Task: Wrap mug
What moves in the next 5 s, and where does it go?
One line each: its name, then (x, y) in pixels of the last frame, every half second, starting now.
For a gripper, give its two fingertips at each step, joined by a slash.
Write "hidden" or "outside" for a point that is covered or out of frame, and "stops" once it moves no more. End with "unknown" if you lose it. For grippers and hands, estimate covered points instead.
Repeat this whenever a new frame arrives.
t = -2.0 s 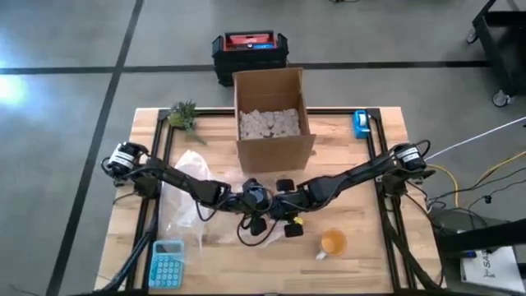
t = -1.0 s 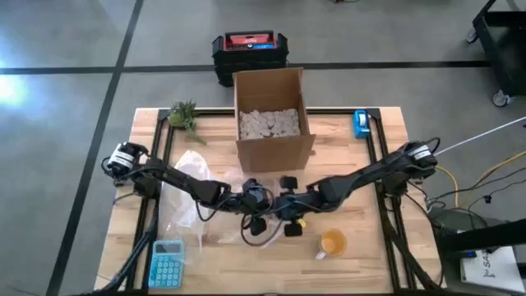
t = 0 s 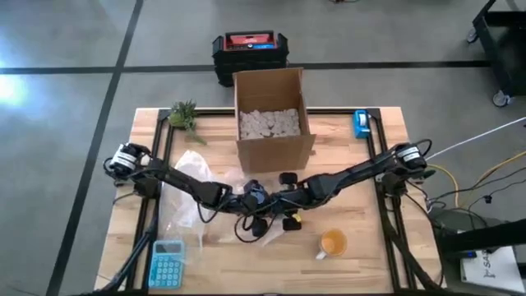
clear bubble wrap sheet: (254, 207) (253, 207) (251, 207) (252, 207) (252, 206) (255, 206) (261, 204) (265, 205) (267, 208) (267, 211) (266, 212)
left gripper: (268, 219)/(266, 202) (268, 219)/(266, 202) (257, 218)/(254, 201) (241, 217)/(236, 201) (228, 217)/(223, 202) (238, 213)/(234, 203) (254, 208)/(253, 203) (262, 209)/(261, 205) (265, 212)/(265, 208) stops
right gripper: (276, 215)/(274, 200) (282, 225)/(277, 210) (275, 220)/(271, 205) (292, 219)/(291, 203) (304, 219)/(304, 203) (296, 221)/(296, 205) (290, 221)/(290, 206) (287, 222)/(287, 206) (286, 222)/(285, 206) (283, 222)/(282, 207) (277, 223)/(276, 209)

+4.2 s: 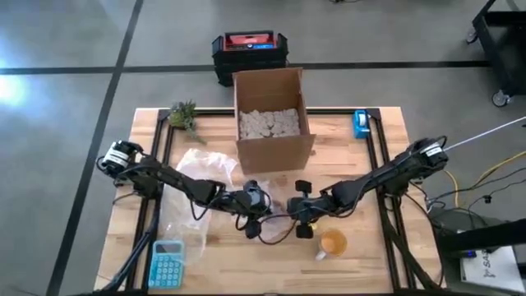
left gripper: (266, 214)/(266, 210) (266, 214)/(266, 210) (265, 215)/(265, 211) (265, 215)/(265, 211) (262, 217)/(262, 209) (250, 216)/(249, 202) (245, 216)/(244, 200) (260, 221)/(261, 204) (265, 218)/(265, 204) stops
right gripper: (286, 221)/(285, 206) (281, 222)/(279, 207) (275, 224)/(273, 209) (272, 224)/(270, 211) (273, 224)/(270, 211) (274, 224)/(271, 211) (274, 224)/(271, 211) (276, 224)/(273, 210) (276, 221)/(273, 205) stops

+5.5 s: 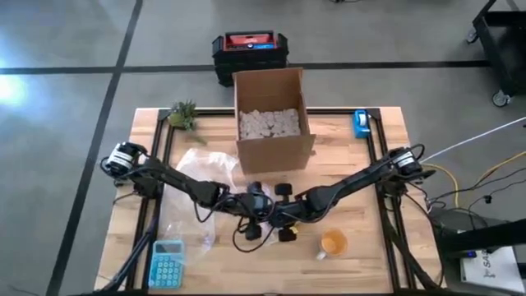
left gripper: (267, 220)/(267, 206) (267, 220)/(267, 206) (253, 224)/(252, 209) (261, 236)/(262, 221) (264, 234)/(265, 220) (266, 229)/(266, 215) (268, 226)/(266, 212) (264, 225)/(263, 211) (262, 222)/(260, 207) stops
right gripper: (272, 224)/(270, 209) (275, 223)/(271, 207) (274, 224)/(270, 210) (274, 224)/(270, 210) (273, 218)/(270, 204) (271, 211)/(269, 197) (273, 214)/(270, 199) (274, 221)/(270, 207) stops

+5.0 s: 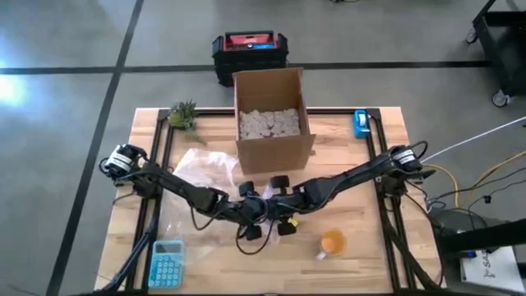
right gripper: (272, 218)/(269, 204) (270, 222)/(267, 208) (273, 220)/(269, 206) (271, 222)/(267, 208) (275, 225)/(269, 210) (275, 222)/(270, 208) (277, 228)/(271, 213) (270, 224)/(271, 209) (267, 222)/(270, 210) stops

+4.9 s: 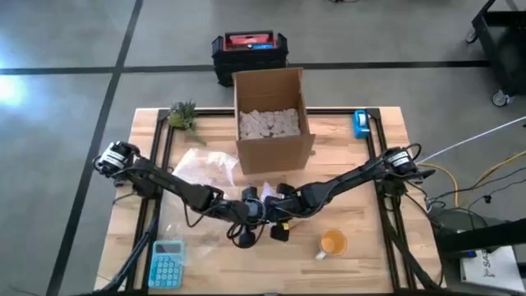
left gripper: (260, 228)/(261, 212) (265, 224)/(263, 209) (265, 223)/(264, 209) (265, 223)/(264, 209) (265, 223)/(264, 209) (264, 221)/(262, 207) (259, 217)/(256, 203) (260, 231)/(262, 216) (254, 224)/(253, 209) (251, 225)/(250, 209) (249, 228)/(250, 213)
right gripper: (267, 219)/(270, 207) (270, 217)/(272, 204) (279, 217)/(278, 202) (276, 218)/(275, 204) (275, 214)/(274, 199) (270, 214)/(270, 201) (271, 214)/(270, 202) (271, 218)/(268, 206) (271, 221)/(266, 208) (271, 224)/(265, 212) (272, 226)/(266, 213)

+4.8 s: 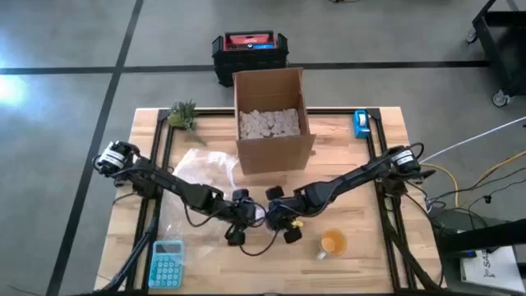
left gripper: (249, 229)/(251, 214) (248, 226)/(250, 210) (254, 225)/(255, 211) (257, 225)/(259, 212) stops

